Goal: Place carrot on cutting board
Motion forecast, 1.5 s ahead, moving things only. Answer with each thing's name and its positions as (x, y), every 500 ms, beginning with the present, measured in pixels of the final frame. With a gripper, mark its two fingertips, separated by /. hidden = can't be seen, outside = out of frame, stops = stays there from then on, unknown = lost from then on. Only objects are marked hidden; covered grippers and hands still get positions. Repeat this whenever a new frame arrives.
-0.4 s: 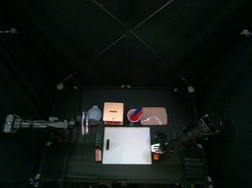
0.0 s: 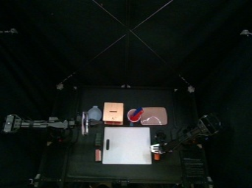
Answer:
orange toy carrot: (157, 151) (148, 147) (135, 142) (130, 143)
right gripper: (153, 150)/(159, 150) (145, 147)/(151, 147) (133, 142)/(138, 143) (128, 142)/(134, 143)

